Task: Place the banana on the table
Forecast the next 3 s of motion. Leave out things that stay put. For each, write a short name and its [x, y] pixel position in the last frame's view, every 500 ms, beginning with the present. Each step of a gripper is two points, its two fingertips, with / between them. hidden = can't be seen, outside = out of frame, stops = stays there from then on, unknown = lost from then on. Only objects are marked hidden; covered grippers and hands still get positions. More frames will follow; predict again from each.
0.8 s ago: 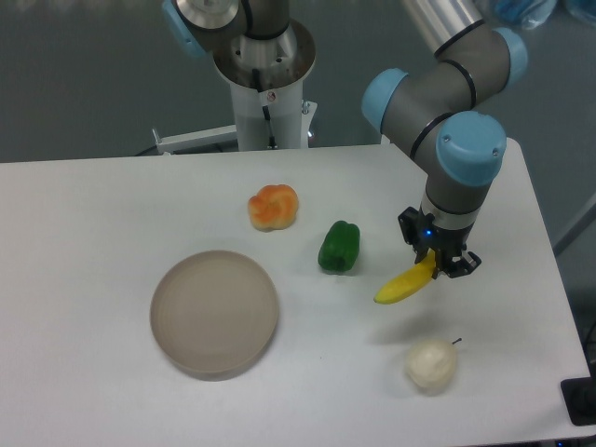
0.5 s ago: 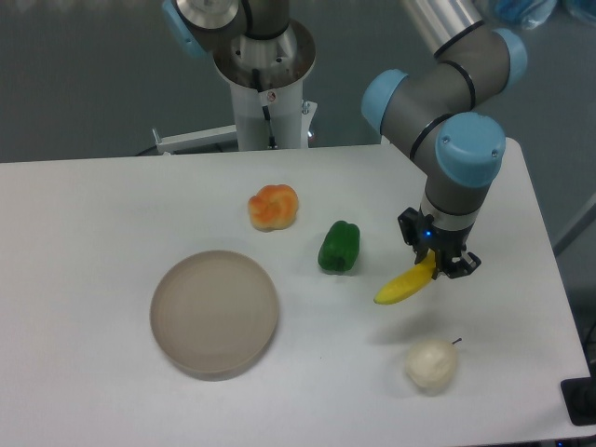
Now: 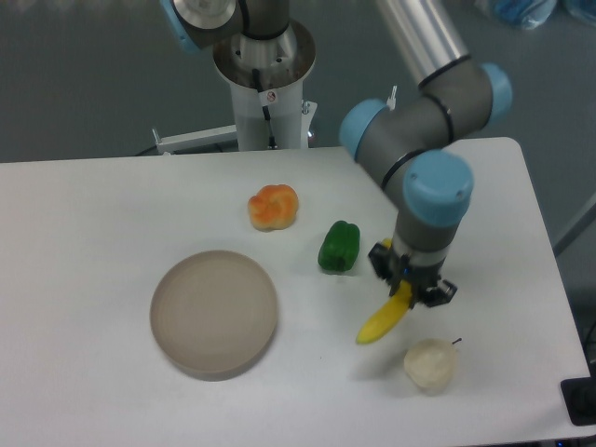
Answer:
yellow banana: [400, 296] [346, 348] [319, 343] stops
gripper: [408, 289]/[408, 289] [357, 348]/[357, 348] [323, 344]/[322, 342] [346, 356]/[303, 330] [392, 359]/[344, 329] [450, 333]/[401, 302] [478, 289]/[434, 254]

